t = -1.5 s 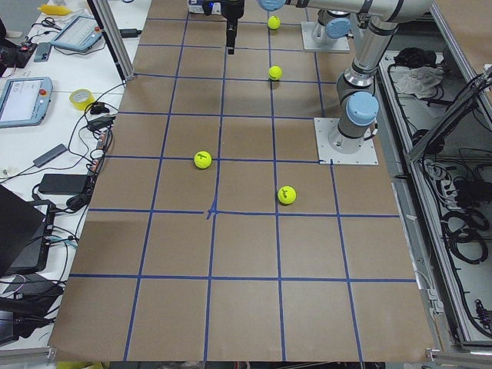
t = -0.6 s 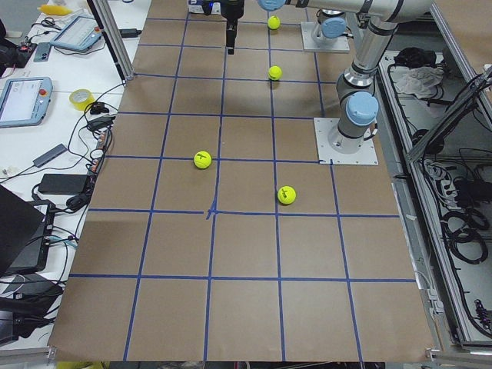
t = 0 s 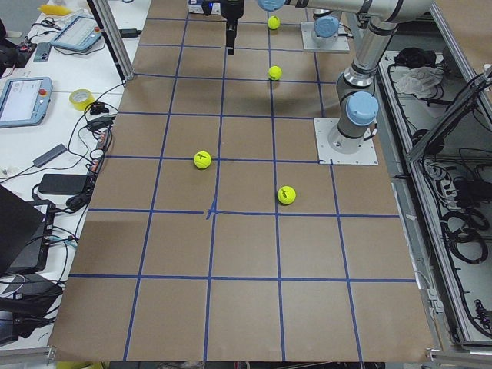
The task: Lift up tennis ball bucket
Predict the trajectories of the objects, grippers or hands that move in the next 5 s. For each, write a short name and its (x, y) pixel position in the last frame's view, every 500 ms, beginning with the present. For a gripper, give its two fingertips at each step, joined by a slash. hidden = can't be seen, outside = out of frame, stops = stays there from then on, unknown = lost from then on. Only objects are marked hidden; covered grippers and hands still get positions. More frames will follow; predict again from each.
white tennis ball can: (205, 7) (205, 7) (205, 7) (205, 7) (204, 6) (201, 4) (199, 3) (198, 9) (198, 19) (204, 35) (210, 51)
robot's right gripper: outside (192, 2)/outside (193, 10)/(194, 2) (193, 13)/(194, 4) (193, 13)/(194, 5) (191, 8)/(192, 1) (187, 6)/outside (188, 19)/(182, 12) (195, 31)/(184, 25) (208, 47)/(195, 43) (218, 60)/(204, 58)

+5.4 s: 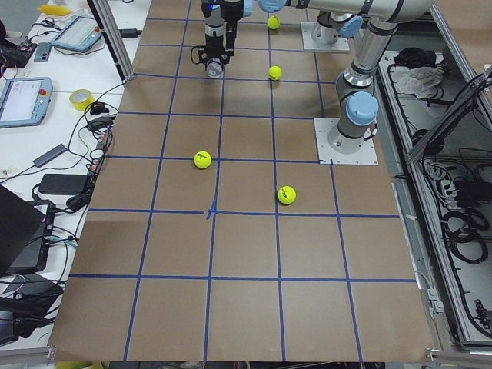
white tennis ball can: (214, 65) (216, 69) (218, 74) (220, 78) (221, 82) (222, 83) (222, 83) (222, 83) (222, 83) hidden hidden
robot's left gripper: (231, 57)/(232, 41) (231, 57)/(232, 41) (231, 57)/(232, 41) (231, 57)/(232, 41) (231, 57)/(232, 41) (230, 59)/(231, 43) (230, 68)/(230, 52) (224, 88)/(224, 71) (223, 96)/(223, 79) (220, 98)/(219, 79) (220, 92)/(218, 75)
robot's right gripper: (223, 72)/(208, 72) (224, 80)/(210, 80) (226, 83)/(212, 83) (230, 86)/(212, 86) (228, 83)/(210, 82) (211, 57)/(193, 53) (205, 25)/(188, 19) (224, 2)/outside outside outside outside

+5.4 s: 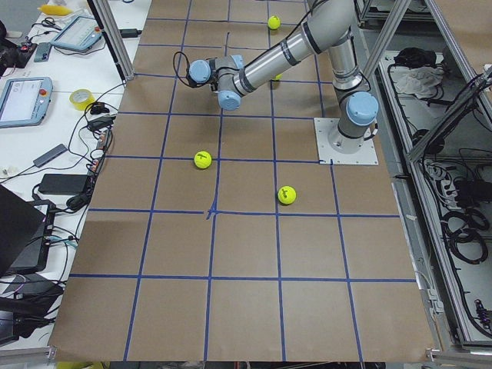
white tennis ball can: hidden hidden (211, 56) (205, 59) (198, 65) (194, 73) (194, 75) (195, 77) (195, 79) stops
robot's left gripper: (217, 80)/(215, 72) (214, 67)/(214, 65) (212, 56)/(211, 55) (203, 48)/(203, 47) (196, 51)/(196, 50) (193, 56)/(193, 56) (194, 59)/(195, 56) (193, 58)/(195, 51) (194, 57)/(196, 52) (192, 59)/(194, 54) (189, 62)/(191, 57)

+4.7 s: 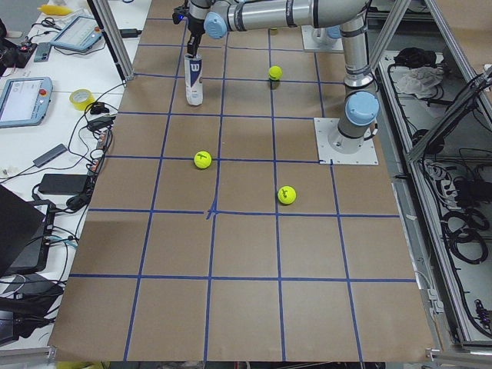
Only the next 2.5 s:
robot's left gripper: (191, 61)/(194, 56) (185, 63)/(187, 58) (182, 60)/(185, 52) (182, 56)/(186, 48) (197, 51)/(201, 39) (220, 46)/(222, 30)

